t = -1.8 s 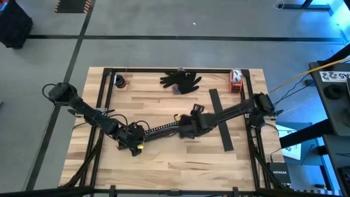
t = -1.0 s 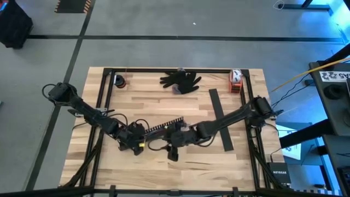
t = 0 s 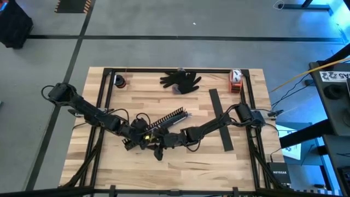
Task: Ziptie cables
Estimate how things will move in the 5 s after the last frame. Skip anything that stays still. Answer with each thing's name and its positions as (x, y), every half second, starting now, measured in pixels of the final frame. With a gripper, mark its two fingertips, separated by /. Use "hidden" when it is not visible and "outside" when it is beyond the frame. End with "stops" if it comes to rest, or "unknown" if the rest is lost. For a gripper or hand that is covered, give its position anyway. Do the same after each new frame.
black slotted cable duct: (155, 129) (153, 134) (151, 135) (150, 135) (150, 136) (149, 136) (148, 135) (147, 136) (145, 136) (144, 136) (141, 135)
bundle of coloured wires: (160, 128) (159, 134) (159, 134) (162, 132) (162, 133) (160, 133) (158, 134) (157, 134) (156, 135) (154, 134) (150, 133)
robot's left gripper: (151, 136)/(151, 136) (146, 141)/(146, 141) (144, 143)/(144, 143) (144, 142)/(144, 143) (144, 143)/(144, 143) (145, 141)/(145, 145) (146, 134)/(146, 136) (144, 134)/(144, 134) (138, 137)/(138, 137) (133, 140)/(133, 140) (131, 141)/(131, 141)
robot's right gripper: (147, 147)/(149, 142) (164, 138)/(164, 137) (180, 134)/(180, 133) (180, 123)/(180, 123) (179, 127)/(179, 127) (177, 132)/(176, 127) (173, 131)/(173, 125) (172, 133)/(171, 127) (170, 134)/(170, 128) (161, 139)/(161, 133) (163, 136)/(163, 130)

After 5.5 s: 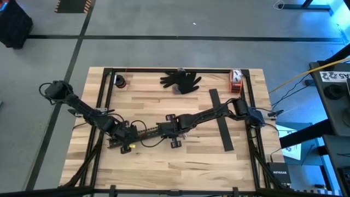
black zip tie: hidden hidden hidden hidden hidden hidden (121, 140) (115, 136) stops
robot's left gripper: (130, 142)/(130, 142) (123, 146)/(123, 146) (120, 148)/(120, 149) (123, 147)/(123, 151) (127, 142)/(128, 146) (130, 138)/(130, 143) (139, 120)/(140, 125) (145, 107)/(147, 111) (144, 100)/(147, 104) (144, 96)/(147, 100) (144, 94)/(147, 98)
robot's right gripper: (170, 133)/(170, 132) (173, 134)/(173, 133) (175, 133)/(175, 133) (177, 134)/(177, 131) (171, 134)/(171, 128) (173, 131)/(172, 123) (194, 123)/(195, 116) (212, 103)/(220, 99) (211, 95)/(220, 92) (209, 96)/(218, 93) (209, 97)/(218, 94)

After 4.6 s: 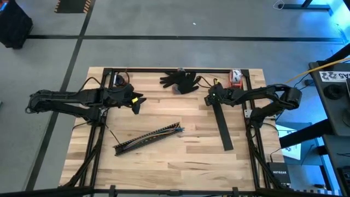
flat black duct cover: (221, 120) (221, 120) (220, 120) (220, 120) (220, 120) (220, 120) (219, 121) (223, 118) (220, 121) (215, 125) (211, 128)
black zip tie: (114, 136) (114, 136) (114, 136) (115, 132) (117, 121) (117, 121) (114, 121) stops
robot's left gripper: (143, 95)/(146, 99) (146, 95)/(149, 99) (156, 119)/(157, 124) (151, 130)/(153, 135) (151, 130)/(151, 131) (151, 129)/(152, 131) (150, 127)/(150, 132) (151, 126)/(152, 130) (157, 125)/(157, 129) (171, 134)/(171, 139) (172, 135)/(172, 140)
robot's right gripper: (209, 97)/(218, 94) (209, 97)/(218, 94) (208, 99)/(217, 95) (208, 99)/(216, 95) (207, 99)/(215, 95) (208, 99)/(216, 95) (207, 101)/(216, 97) (207, 101)/(212, 98) (196, 101)/(200, 96) stops

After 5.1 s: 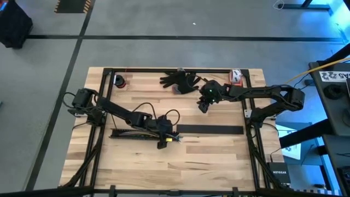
robot's left gripper: (172, 133)/(172, 138) (172, 132)/(172, 136) (171, 129)/(171, 133) (157, 126)/(156, 131) (153, 131)/(153, 136) (153, 132)/(153, 137) (153, 132)/(153, 137) (154, 132)/(153, 137) (156, 131)/(156, 135) (156, 128)/(158, 132) (157, 128)/(158, 132)
robot's right gripper: (197, 103)/(200, 99) (198, 103)/(200, 100) (198, 103)/(200, 100) (183, 119)/(183, 115) (169, 132)/(169, 132) (175, 134)/(175, 134) (181, 133)/(181, 133) (184, 134)/(184, 134) (192, 123)/(192, 122) (190, 123)/(190, 114) (187, 123)/(187, 112)

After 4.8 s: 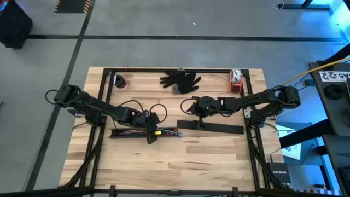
flat black duct cover: (210, 127) (210, 127) (210, 128) (211, 130) (211, 129) (211, 129) (211, 129) (214, 135) (214, 137) stops
robot's left gripper: (157, 128)/(158, 132) (157, 128)/(158, 133) (155, 128)/(156, 132) (155, 127)/(156, 132) (155, 128)/(156, 132) (159, 128)/(160, 132) (163, 128)/(164, 132) (165, 127)/(165, 132) (170, 133)/(168, 142) (173, 132)/(172, 141) (175, 132)/(175, 139)
robot's right gripper: (187, 122)/(187, 112) (186, 130)/(185, 119) (182, 131)/(182, 121) (183, 133)/(183, 122) (183, 133)/(184, 123) (184, 132)/(184, 125) (184, 130)/(184, 123) (186, 139)/(185, 131) stops

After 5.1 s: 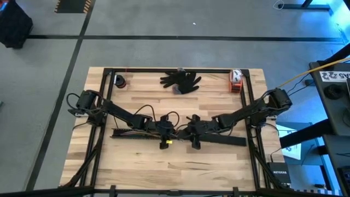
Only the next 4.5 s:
flat black duct cover: (212, 138) (211, 138) (209, 137) (208, 136) (208, 137) (208, 137) (208, 137) (207, 138) (206, 139) (205, 141)
black zip tie: (115, 120) (115, 120) (115, 119) (115, 117) (115, 112) (117, 105) (118, 101) (117, 105) (117, 110) (115, 112)
robot's left gripper: (175, 132)/(175, 138) (175, 132)/(175, 138) (175, 132)/(175, 138) (175, 130)/(174, 139) (167, 131)/(166, 141) (170, 132)/(170, 140) (169, 128)/(168, 136) (171, 131)/(169, 139) (173, 133)/(172, 141) (172, 135)/(171, 143)
robot's right gripper: (184, 139)/(184, 132) (182, 138)/(182, 130) (180, 140)/(181, 132) (181, 139)/(181, 132) (181, 139)/(181, 132) (181, 139)/(181, 132) (180, 139)/(181, 132) (180, 140)/(181, 132) (178, 140)/(178, 132) (175, 141)/(176, 133)

